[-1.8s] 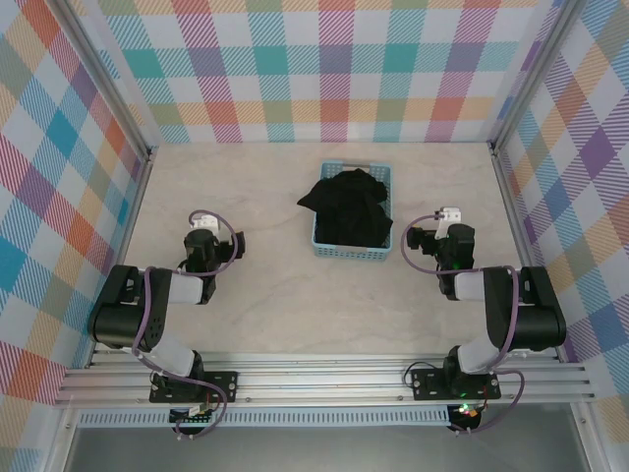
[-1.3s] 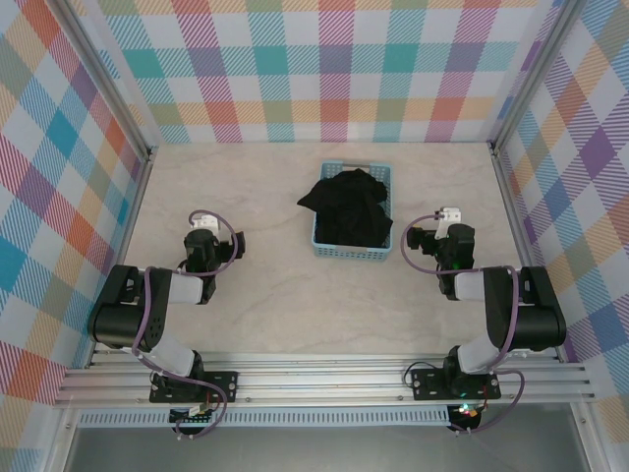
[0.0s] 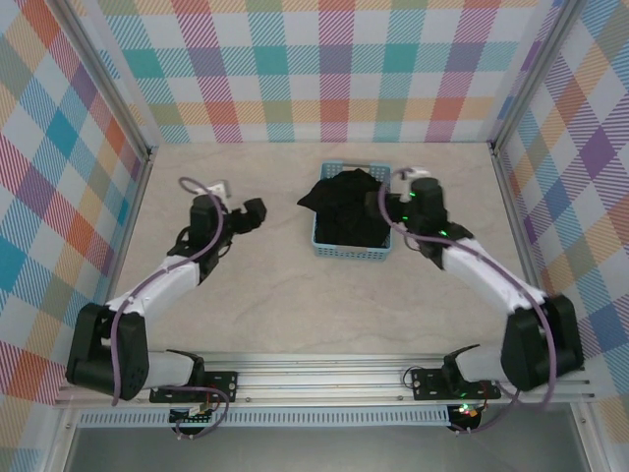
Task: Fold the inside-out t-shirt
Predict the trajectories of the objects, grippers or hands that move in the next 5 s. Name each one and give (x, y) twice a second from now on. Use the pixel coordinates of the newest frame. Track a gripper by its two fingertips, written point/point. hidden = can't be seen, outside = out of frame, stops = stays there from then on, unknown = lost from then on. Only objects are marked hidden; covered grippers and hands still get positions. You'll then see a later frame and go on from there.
black t-shirt: (348, 207) (371, 201) (394, 194) (379, 203) (339, 224) (308, 241) (308, 240) (308, 240) (308, 240) (308, 239) (315, 226)
light blue plastic basket: (353, 210) (376, 204) (399, 197) (414, 191) (425, 185) (433, 180) (433, 180) (433, 180) (450, 182) (466, 184) (466, 184)
left gripper: (259, 200)/(265, 213) (264, 207)/(269, 222) (268, 214)/(273, 230) (260, 218)/(266, 234) (246, 220)/(252, 236) (238, 223)/(244, 239) (257, 233)/(262, 249) (276, 243)/(280, 259) (277, 245)/(280, 257) (273, 241)/(275, 248) (256, 207)/(258, 211)
right gripper: (368, 195)/(368, 213) (382, 188)/(382, 202) (396, 182)/(397, 190) (384, 183)/(385, 191) (353, 190)/(354, 201) (329, 193)/(331, 207) (334, 181)/(335, 196) (339, 169)/(339, 185) (319, 189)/(322, 204) (305, 207)/(310, 219) (345, 177)/(345, 182)

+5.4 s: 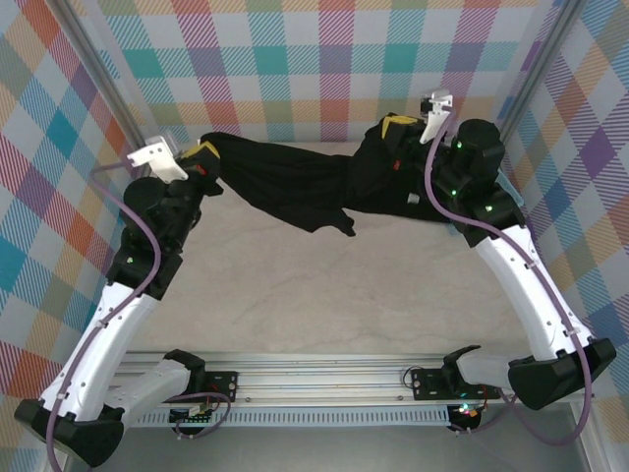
black t-shirt: (329, 180) (293, 207) (291, 210) (290, 213) (288, 215) (291, 211) (293, 209) (282, 220) (299, 226) stops
left gripper: (208, 142)/(211, 146) (209, 137)/(212, 141) (237, 182)/(239, 187) (264, 227)/(265, 232) (292, 272)/(292, 278) (244, 224)/(245, 228) (152, 133)/(155, 137) (132, 106)/(137, 113) (254, 173)/(258, 191) (361, 282)/(350, 298) (375, 303)/(356, 317)
right gripper: (386, 118)/(385, 123) (367, 113)/(366, 118) (355, 152)/(355, 162) (343, 192)/(345, 206) (331, 231)/(335, 250) (357, 198)/(359, 204) (410, 131)/(410, 137) (423, 126)/(422, 131) (379, 146)/(379, 152) (392, 153)/(392, 159) (394, 158)/(394, 164)

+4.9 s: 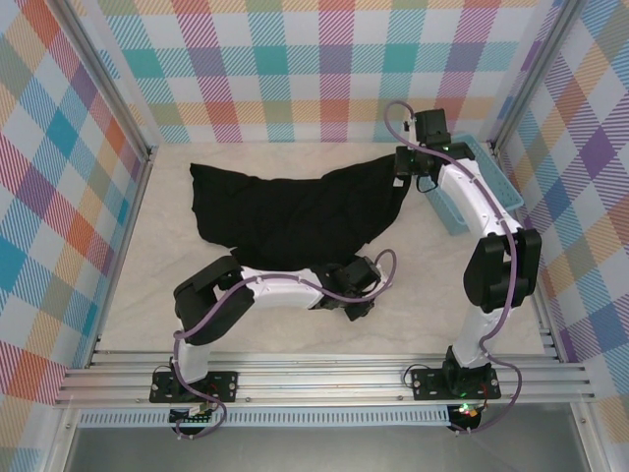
black t-shirt: (298, 225) (298, 226) (300, 226) (300, 226) (299, 226) (282, 213) (263, 198) (278, 210) (295, 225) (293, 225) (298, 222)
left gripper: (371, 306)/(353, 319) (357, 277)/(342, 295) (241, 213)/(249, 229) (220, 211)/(229, 227) (217, 211)/(224, 222) (190, 184)/(193, 188) (137, 114)/(142, 118) (121, 82)/(127, 87) (221, 111)/(228, 126) (247, 190)/(255, 205) (284, 246)/(287, 262)
right gripper: (396, 157)/(396, 163) (373, 180)/(374, 189) (305, 264)/(313, 281) (293, 286)/(302, 301) (297, 282)/(303, 293) (340, 232)/(342, 237) (418, 134)/(417, 140) (457, 93)/(456, 102) (395, 116)/(396, 132) (316, 213)/(322, 232) (344, 238)/(346, 253)

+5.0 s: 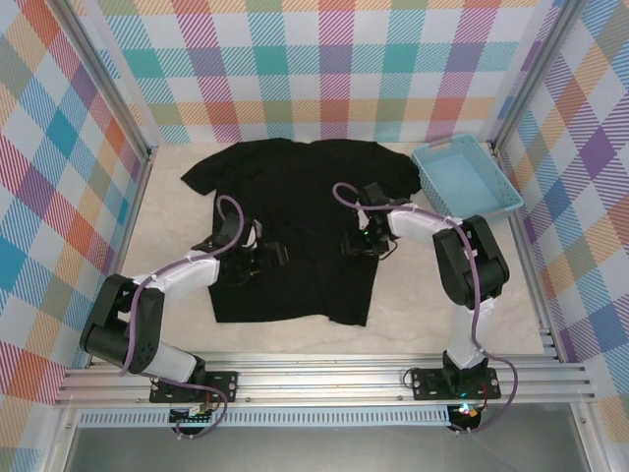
black t-shirt: (298, 222) (319, 222) stops
left gripper: (284, 246)/(287, 262) (345, 294)/(333, 309) (373, 310)/(354, 319) (371, 300)/(356, 309) (362, 286)/(358, 290) (357, 285)/(353, 290) (360, 285)/(354, 292) (359, 283)/(354, 290) (359, 282)/(354, 290) (361, 287)/(355, 295) (364, 291)/(356, 300)
right gripper: (344, 238)/(346, 253) (378, 203)/(376, 220) (395, 220)/(392, 236) (395, 230)/(392, 246) (387, 250)/(385, 266) (378, 264)/(377, 278) stops

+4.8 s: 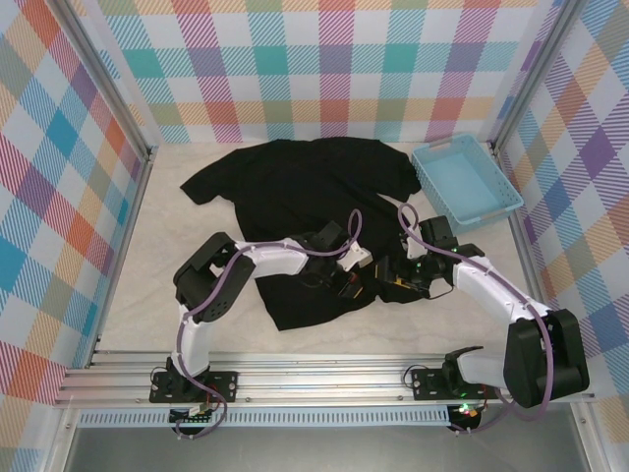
black t-shirt: (318, 222) (318, 222) (318, 222) (318, 222) (318, 222) (317, 222) (314, 219) (310, 217) (308, 215) (306, 210) (304, 204)
left gripper: (361, 289)/(355, 297) (370, 294)/(358, 305) (377, 299)/(361, 311) (374, 300)/(364, 308) (371, 298)/(366, 302) (363, 279)/(359, 284) (344, 242)/(341, 247) (337, 220)/(336, 225) (327, 211)/(327, 215) (328, 206)/(327, 211) (333, 203)/(332, 208)
right gripper: (377, 264)/(376, 278) (383, 266)/(381, 281) (392, 265)/(389, 280) (394, 265)/(391, 279) (392, 270)/(391, 276) (391, 269)/(390, 275) (369, 271)/(369, 277) (333, 279)/(335, 284) (331, 270)/(334, 275) (328, 252)/(330, 257) (324, 236)/(326, 241)

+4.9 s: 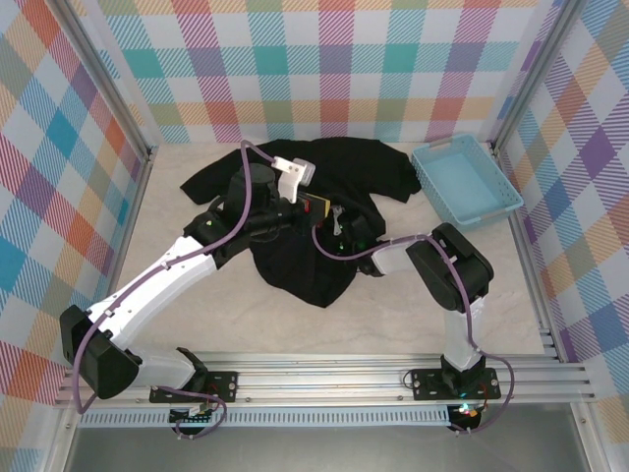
black t-shirt: (304, 206) (304, 199) (309, 200) (319, 210) (322, 215) (317, 213) (312, 217) (307, 221) (310, 218) (319, 221) (321, 227)
left gripper: (329, 203)/(328, 207) (346, 203)/(345, 208) (363, 206)/(361, 210) (363, 203)/(362, 207) (330, 177)/(330, 182) (291, 157)/(291, 162) (266, 171)/(267, 177) (241, 185)/(243, 191) (233, 207)/(235, 215) (274, 196)/(277, 209) (303, 182)/(306, 197)
right gripper: (325, 238)/(327, 243) (320, 229)/(322, 234) (321, 216)/(323, 221) (321, 205)/(323, 210) (312, 203)/(314, 208) (308, 200)/(310, 205) (310, 193)/(312, 198) (312, 187)/(314, 192) (324, 165)/(324, 170) (332, 161)/(332, 166) (333, 168)/(334, 173)

